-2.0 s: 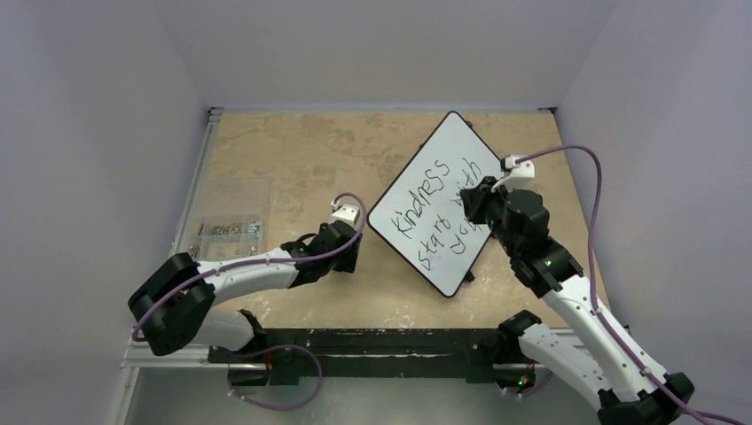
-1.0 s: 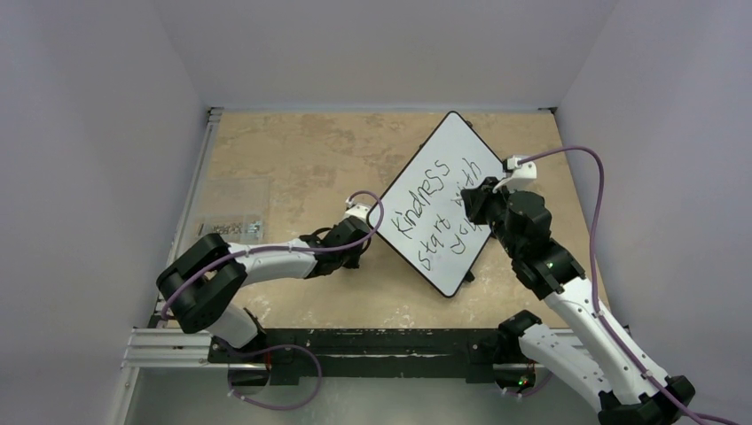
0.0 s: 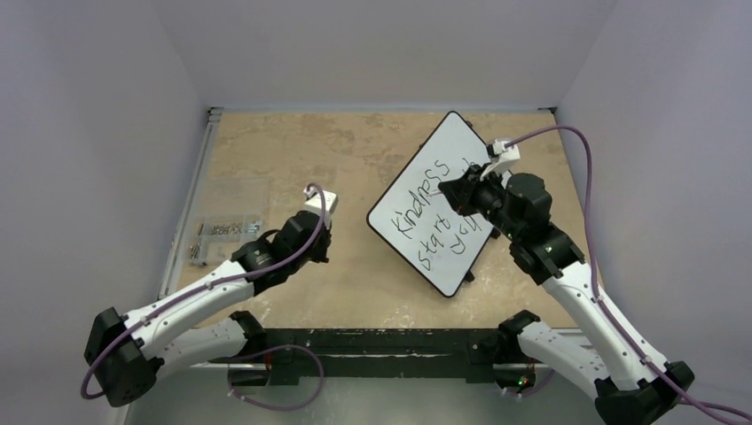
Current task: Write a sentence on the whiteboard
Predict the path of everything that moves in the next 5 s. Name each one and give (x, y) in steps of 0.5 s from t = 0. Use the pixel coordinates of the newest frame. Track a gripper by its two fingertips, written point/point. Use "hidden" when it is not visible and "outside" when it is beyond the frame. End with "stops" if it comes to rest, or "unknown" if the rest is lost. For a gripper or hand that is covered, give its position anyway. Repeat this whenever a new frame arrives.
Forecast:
white marker pen: hidden hidden (401, 207) (391, 215) (382, 224) (380, 226) (379, 227) (378, 226) (381, 220) stops
robot's left gripper: (327, 239)/(328, 240) (334, 235)/(335, 236) (354, 250)/(355, 252) (352, 247)/(353, 249) (353, 245)/(354, 247) (353, 242)/(354, 244) stops
robot's right gripper: (441, 183)/(444, 183) (417, 186)/(419, 184) (399, 199)/(399, 197) (390, 206)/(390, 204) (381, 215)/(382, 213) (379, 217)/(380, 215) (378, 218)/(379, 216) (380, 216)/(380, 214) stops

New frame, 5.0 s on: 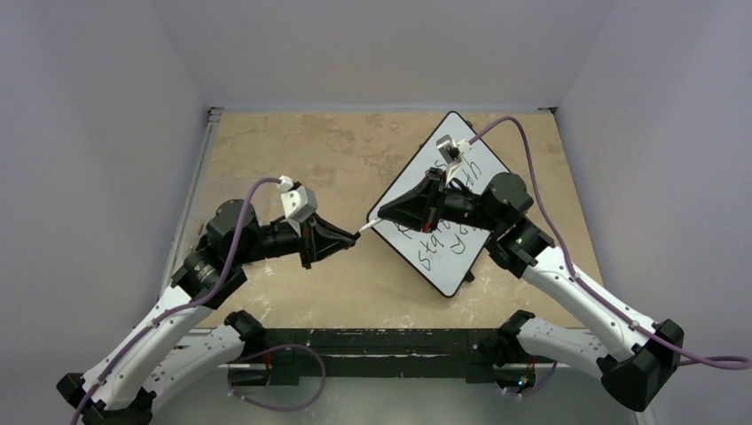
white marker pen: (380, 220) (378, 220) (377, 225) (372, 220) (365, 213) (360, 208) (354, 220) (350, 227) (351, 215) (351, 210) hidden
black marker cap: (355, 237) (354, 236) (357, 240) (355, 239) (351, 237) (351, 237) (349, 247) (346, 251) (346, 238) (347, 232) hidden
robot's left gripper: (352, 237)/(353, 239) (351, 236)/(352, 238) (356, 238)/(357, 240) (356, 239)/(357, 241) (352, 233)/(352, 235) (353, 232)/(354, 234) (340, 219)/(350, 234) (340, 214)/(349, 227) (337, 223)/(345, 234) (352, 226)/(353, 228) (346, 220)/(348, 222)
robot's right gripper: (379, 211)/(379, 209) (379, 211)/(380, 209) (372, 220)/(372, 218) (361, 222)/(362, 220) (348, 214)/(349, 213) (342, 213)/(344, 212) (335, 212)/(338, 211) (337, 223)/(339, 222) (340, 208)/(342, 207) (338, 202)/(341, 201) (331, 199)/(361, 188)

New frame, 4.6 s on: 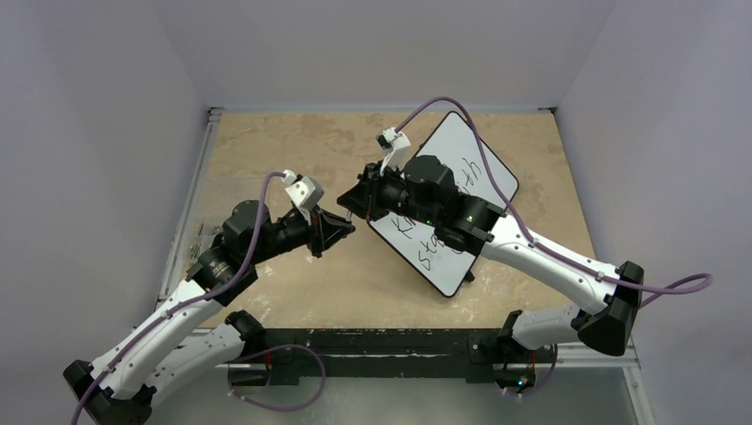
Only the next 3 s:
white marker pen: (351, 210) hidden hidden hidden (335, 236) stops
black marker cap: (347, 231) hidden hidden hidden (335, 256) stops
robot's left gripper: (352, 223)/(353, 225) (342, 221)/(344, 222) (330, 240)/(332, 241) (319, 250)/(325, 250) (306, 246)/(333, 245) (266, 197)/(305, 192) (239, 202)/(283, 204)
robot's right gripper: (339, 199)/(341, 198) (344, 191)/(376, 181) (382, 194)/(417, 187) (388, 209)/(423, 201) (387, 209)/(423, 201) (400, 205)/(435, 195) (423, 219)/(456, 213)

